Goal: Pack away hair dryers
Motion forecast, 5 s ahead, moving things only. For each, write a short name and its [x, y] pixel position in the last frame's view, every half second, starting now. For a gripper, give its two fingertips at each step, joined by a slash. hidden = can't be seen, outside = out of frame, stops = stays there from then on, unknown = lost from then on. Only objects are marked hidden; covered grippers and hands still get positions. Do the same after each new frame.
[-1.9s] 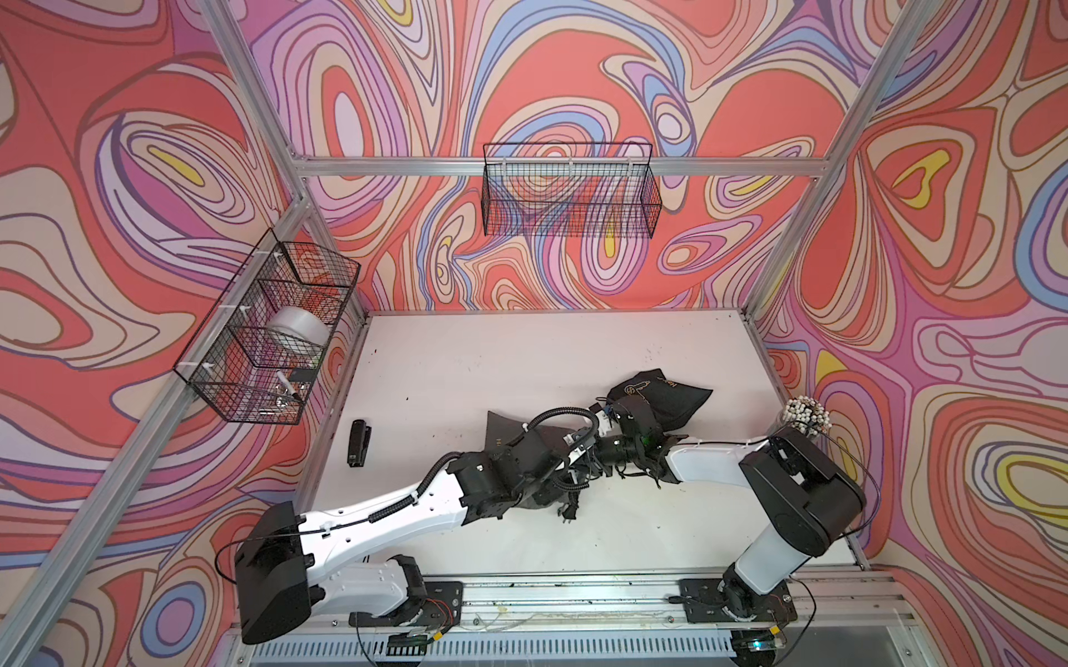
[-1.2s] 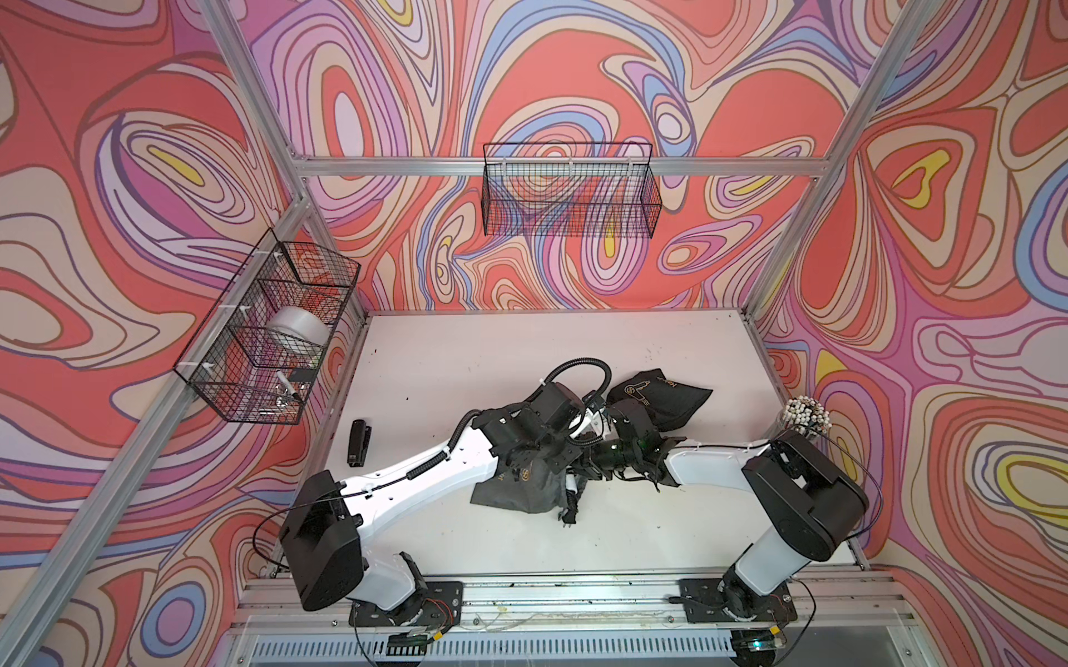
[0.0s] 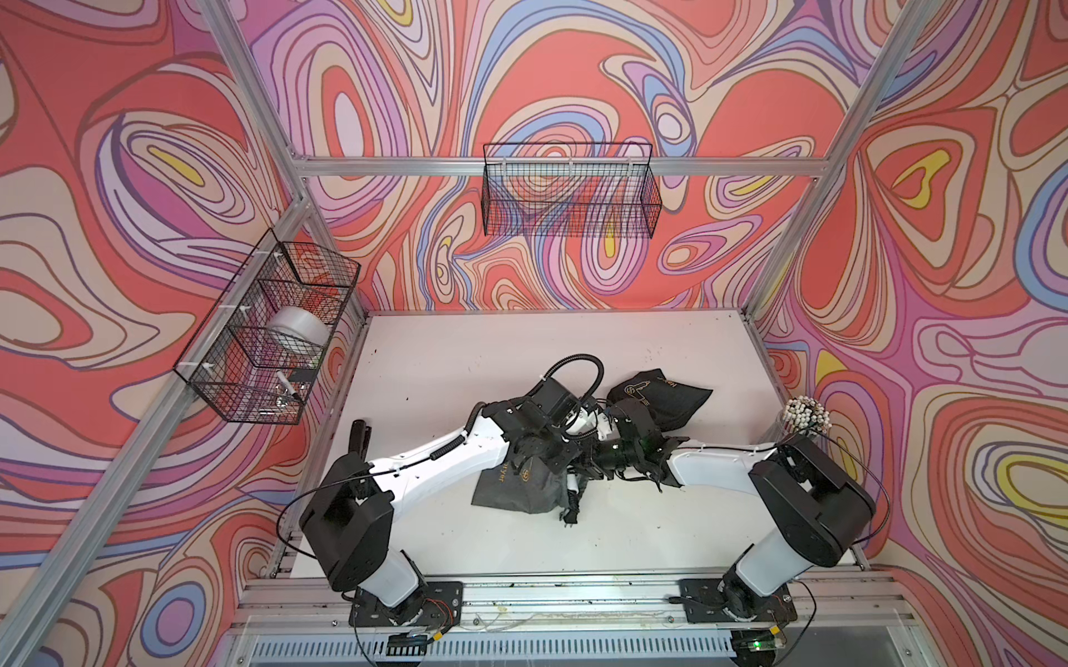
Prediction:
gray drawstring pouch: [527, 469] [527, 467] [522, 455] [526, 449] [530, 442] [532, 439] [532, 441] [532, 449] [536, 440] stops
robot's left gripper: [570, 452]/[571, 452] [578, 448]/[578, 448] [583, 444]/[583, 444] [591, 447]/[591, 448] [584, 459]/[584, 460] [582, 456]/[583, 456] [580, 448]/[581, 448] [568, 442]/[568, 442] [561, 432]/[562, 433] [566, 424]/[566, 424] [569, 427]/[569, 427]
robot's right gripper: [555, 459]/[564, 466] [554, 459]/[562, 465] [554, 447]/[558, 454] [558, 438]/[558, 446] [562, 430]/[561, 440] [553, 432]/[557, 439] [556, 435]/[561, 443] [557, 433]/[566, 448] [561, 438]/[572, 455] [577, 466]/[588, 477] [575, 471]/[586, 480]

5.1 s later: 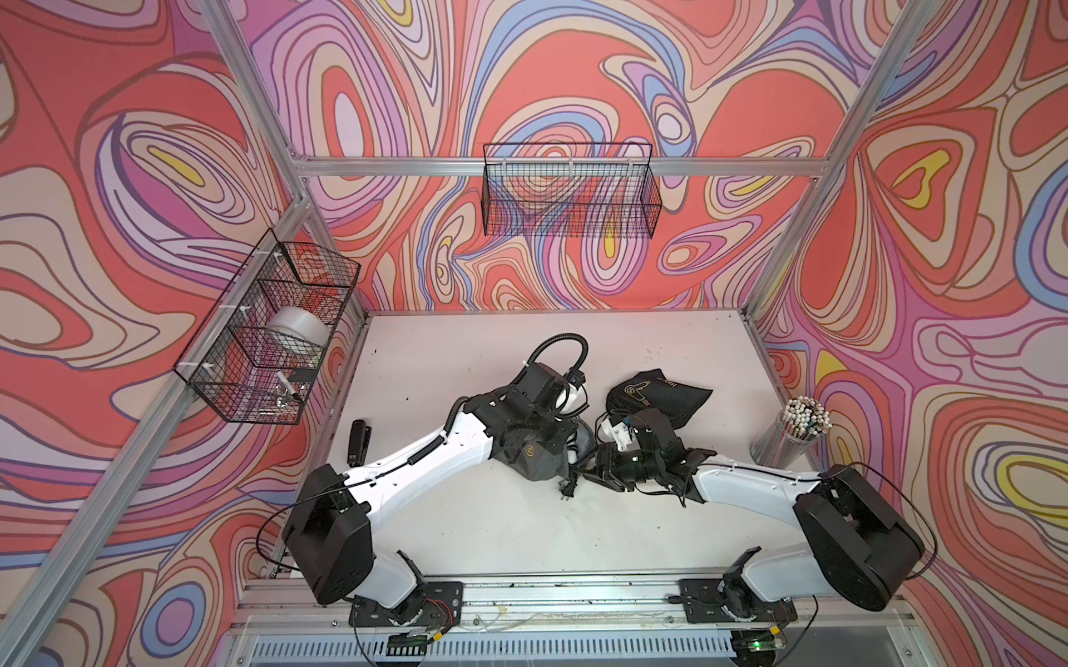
robot's left gripper: [568, 428]/[569, 428] [569, 430]/[569, 430] [570, 427]/[571, 428] [571, 426]/[572, 427] [568, 427]/[569, 427] [565, 444]/[566, 445] [566, 462]/[566, 462] [571, 471]/[572, 471] [567, 467]/[567, 468] [570, 464]/[571, 465] [573, 459]/[574, 460]
robot's right gripper: [573, 468]/[585, 476] [564, 466]/[575, 474] [556, 458]/[566, 467] [552, 458]/[559, 467] [552, 456]/[557, 463] [553, 464]/[560, 470] [558, 450]/[563, 456] [555, 453]/[560, 460] [553, 446]/[555, 455] [551, 443]/[554, 452] [551, 435]/[552, 448]

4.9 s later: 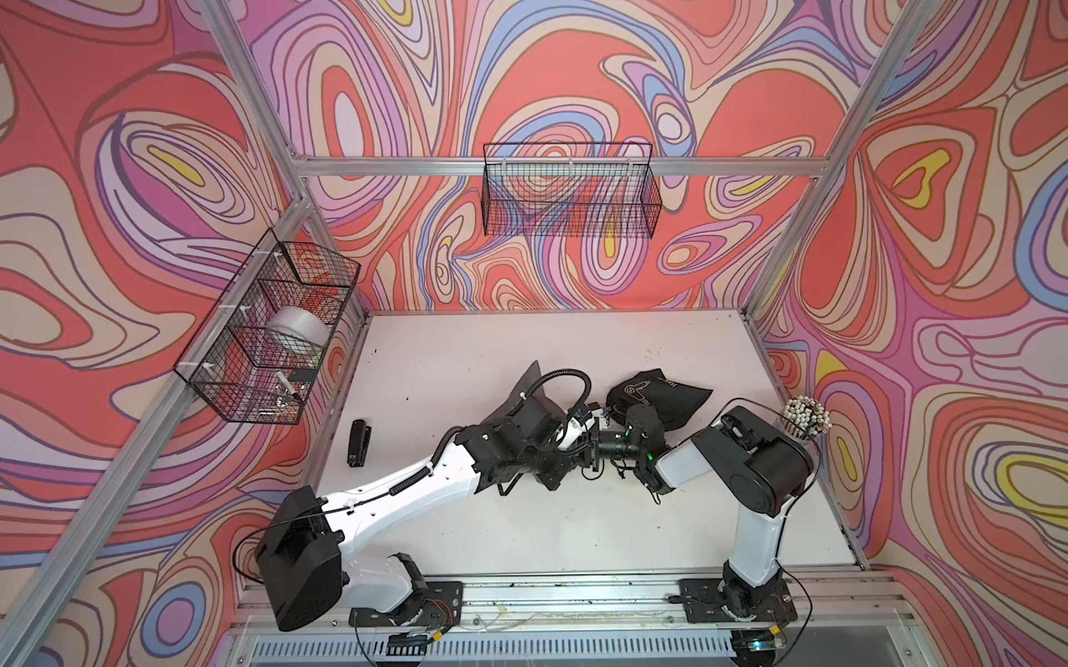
gray drawstring pouch: [532, 429] [527, 447] [529, 444] [533, 441] [536, 440] [536, 440] [529, 442] [527, 449] stops
robot's left gripper: [573, 461]/[574, 461] [573, 450]/[574, 450] [557, 428]/[558, 429] [560, 423]/[561, 423] [563, 424]/[563, 425] [565, 422]/[565, 422] [562, 422]/[562, 423] [556, 440]/[557, 440] [560, 459]/[561, 459] stops
robot's right gripper: [550, 437]/[551, 447] [555, 435]/[556, 452] [563, 439]/[567, 459] [571, 458]/[581, 470] [573, 467]/[583, 475] [564, 460]/[571, 466] [567, 461]/[569, 463] [565, 459]/[566, 460] [565, 446]/[566, 447] [584, 480]/[590, 485] [570, 503]/[582, 506]

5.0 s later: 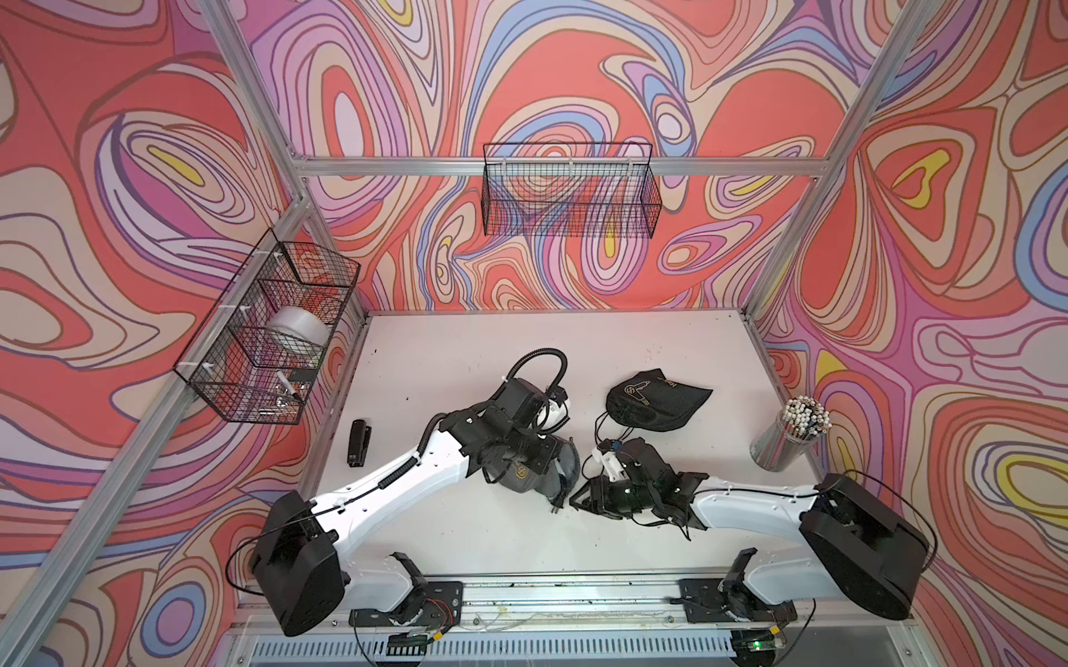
robot's left gripper: [558, 452]/[558, 452] [557, 451]/[558, 451] [558, 453]/[559, 453] [553, 457]/[553, 458] [543, 466]/[544, 467] [539, 463]/[540, 464] [559, 465]/[560, 465] [561, 453]/[562, 454] [558, 455]/[558, 455] [561, 467]/[562, 467] [560, 475]/[565, 480]
robot's right gripper: [570, 503]/[582, 506] [559, 494]/[571, 497] [553, 489]/[557, 490] [555, 490]/[559, 490] [568, 487]/[571, 488] [570, 487]/[573, 488] [560, 467]/[563, 468] [551, 468]/[564, 473] [571, 467]/[586, 473] [586, 435]/[601, 450] [565, 442]/[580, 456]

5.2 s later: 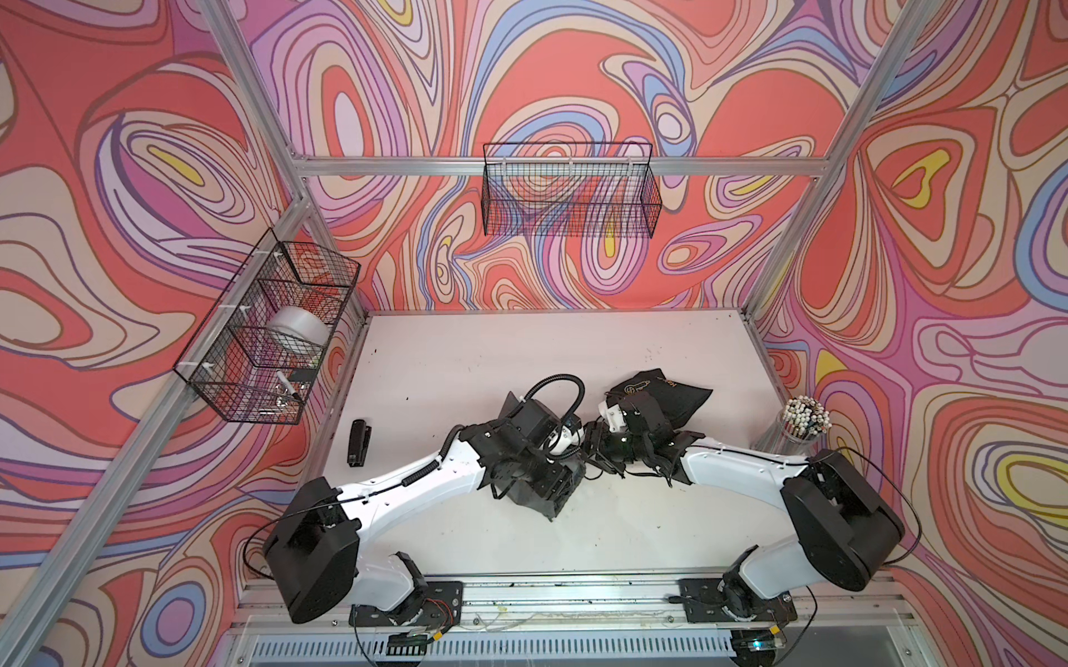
robot's left gripper: [553, 468]/[571, 486] [555, 467]/[567, 478] [558, 470]/[566, 478] [532, 441]/[567, 472] [514, 509]/[527, 517] [533, 525]/[547, 533] [548, 515]/[570, 529] [556, 509]/[569, 518] [565, 504]/[572, 509] [539, 505]/[541, 505] [522, 487]/[523, 488]
robot's right gripper: [564, 444]/[580, 457] [565, 446]/[578, 456] [567, 449]/[569, 452] [581, 435]/[582, 435] [609, 438]/[609, 438] [613, 439]/[614, 439] [614, 440]/[614, 440] [615, 438]/[615, 439] [615, 438]/[615, 438] [617, 433]/[617, 434] [614, 422]/[614, 423]

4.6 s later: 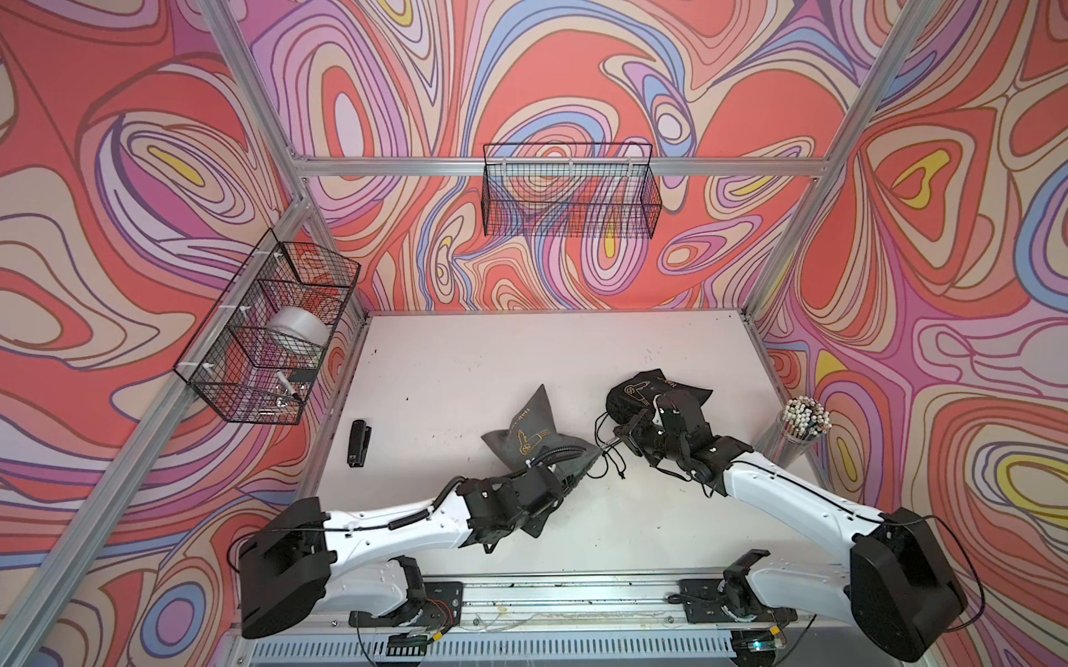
gray drawstring pouch: [539, 447] [536, 443] [535, 439] [537, 438] [537, 440] [537, 440] [537, 439] [537, 439] [538, 437] [540, 420] [543, 404]
robot's left gripper: [536, 499]/[537, 500] [520, 486]/[521, 486] [532, 492]/[533, 492] [528, 486]/[552, 503] [512, 492]/[535, 506] [507, 504]/[530, 519] [516, 496]/[537, 513] [532, 500]/[540, 506] [533, 511]/[533, 511] [494, 466]/[494, 466] [436, 440]/[436, 440]
robot's right gripper: [616, 430]/[616, 430] [613, 423]/[614, 423] [610, 419]/[610, 420] [611, 431]/[612, 431] [611, 432]/[611, 432] [610, 429]/[611, 430] [611, 430]/[611, 430] [611, 430]/[611, 431] [613, 423]/[613, 424] [625, 400]/[625, 401] [647, 397]/[647, 397]

